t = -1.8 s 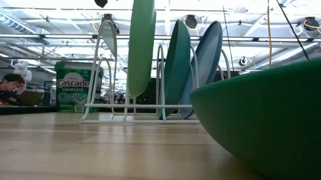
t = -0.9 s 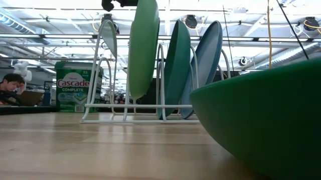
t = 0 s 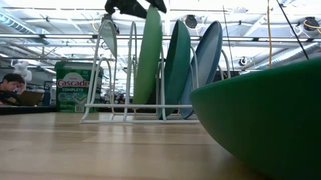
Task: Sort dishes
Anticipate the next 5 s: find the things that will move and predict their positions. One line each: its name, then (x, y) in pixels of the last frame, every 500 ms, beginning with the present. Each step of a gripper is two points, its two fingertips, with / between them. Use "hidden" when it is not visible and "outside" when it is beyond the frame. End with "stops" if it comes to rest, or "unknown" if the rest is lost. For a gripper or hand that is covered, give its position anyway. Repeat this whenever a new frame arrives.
light green plate: (148, 56) (144, 66) stops
dark green shallow bowl: (283, 119) (283, 119) (283, 119) (284, 119) (289, 120) (298, 118) (278, 116) (261, 22) (192, 1) hidden (102, 0)
left gripper: (150, 18)/(166, 12) (147, 12)/(162, 8) outside outside (197, 161)/(256, 100) (225, 144)/(257, 108) (249, 132)/(256, 116) outside outside outside outside

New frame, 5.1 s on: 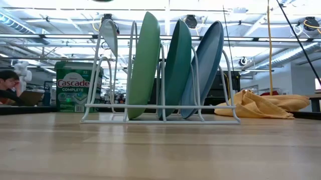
dark green shallow bowl: (102, 0) (119, 1) (119, 9) (116, 19) (113, 30) (109, 40) (113, 43) (115, 44) (112, 48) (112, 53) (111, 60)
left gripper: outside outside outside outside outside (109, 4)/(113, 1) (115, 6)/(119, 3) (118, 8)/(121, 5) (114, 10)/(118, 8) (118, 15)/(121, 12) (119, 23)/(130, 8)

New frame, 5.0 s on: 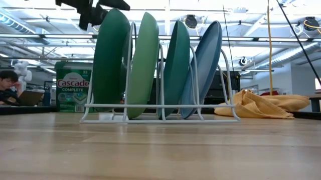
dark green shallow bowl: (111, 60) (120, 56) (116, 66) stops
left gripper: (119, 23)/(130, 8) (125, 15)/(127, 12) (122, 13)/(124, 11) (119, 7)/(120, 5) outside outside (86, 34)/(81, 22) (85, 38)/(83, 31) (78, 47)/(78, 44) (77, 51)/(77, 49) (77, 53)/(77, 51)
right gripper: outside outside outside outside outside outside (257, 7)/(264, 0) (259, 22)/(264, 16) (262, 43)/(263, 40) (263, 48)/(263, 45) (263, 48)/(263, 45)

